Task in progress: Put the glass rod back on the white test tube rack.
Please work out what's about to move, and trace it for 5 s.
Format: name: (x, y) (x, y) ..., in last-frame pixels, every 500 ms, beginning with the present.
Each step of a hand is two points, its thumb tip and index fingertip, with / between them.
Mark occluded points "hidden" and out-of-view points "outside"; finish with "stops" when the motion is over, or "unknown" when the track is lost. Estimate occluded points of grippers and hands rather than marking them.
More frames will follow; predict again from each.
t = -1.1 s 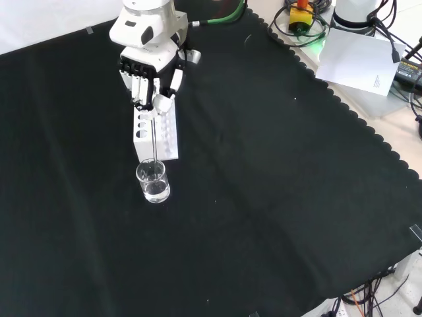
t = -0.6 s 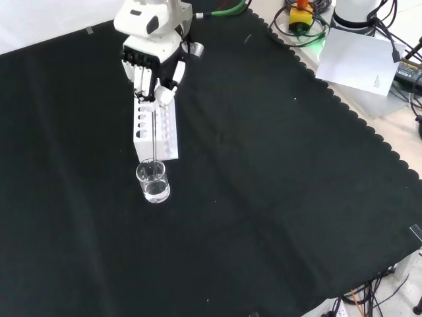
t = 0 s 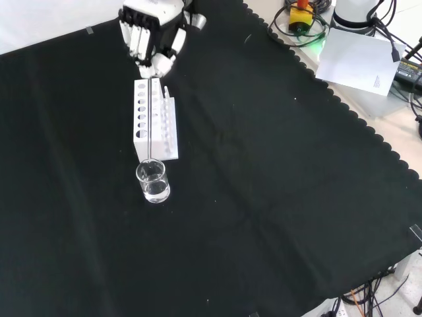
glass rod: (150, 114) (135, 89) (132, 78) (133, 66) (133, 42) (139, 46) (145, 53) (150, 61) (154, 69) (151, 71) (151, 78)
white five-fingered robot hand: (154, 68)/(146, 73) (141, 44)/(132, 47) (137, 34)/(128, 36) (138, 22)/(129, 23) (139, 1)/(130, 1) (145, 5)/(137, 5) (150, 13)/(142, 13) (156, 22)/(147, 23) (159, 30)/(150, 32) (154, 34)/(146, 36) (155, 41)/(146, 43)

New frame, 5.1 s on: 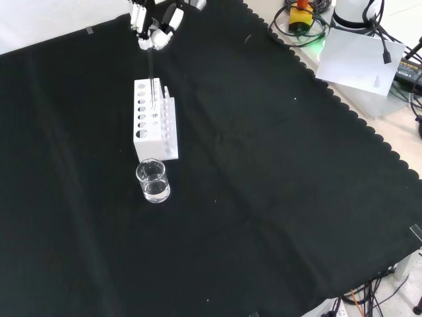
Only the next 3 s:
glass rod: (152, 79) (153, 88) (152, 94) (152, 97) stops
white five-fingered robot hand: (155, 43)/(146, 45) (155, 52)/(147, 55) (153, 61)/(146, 64) (153, 65)/(145, 69) (153, 66)/(145, 70) (154, 63)/(140, 68) (154, 59)/(136, 65)

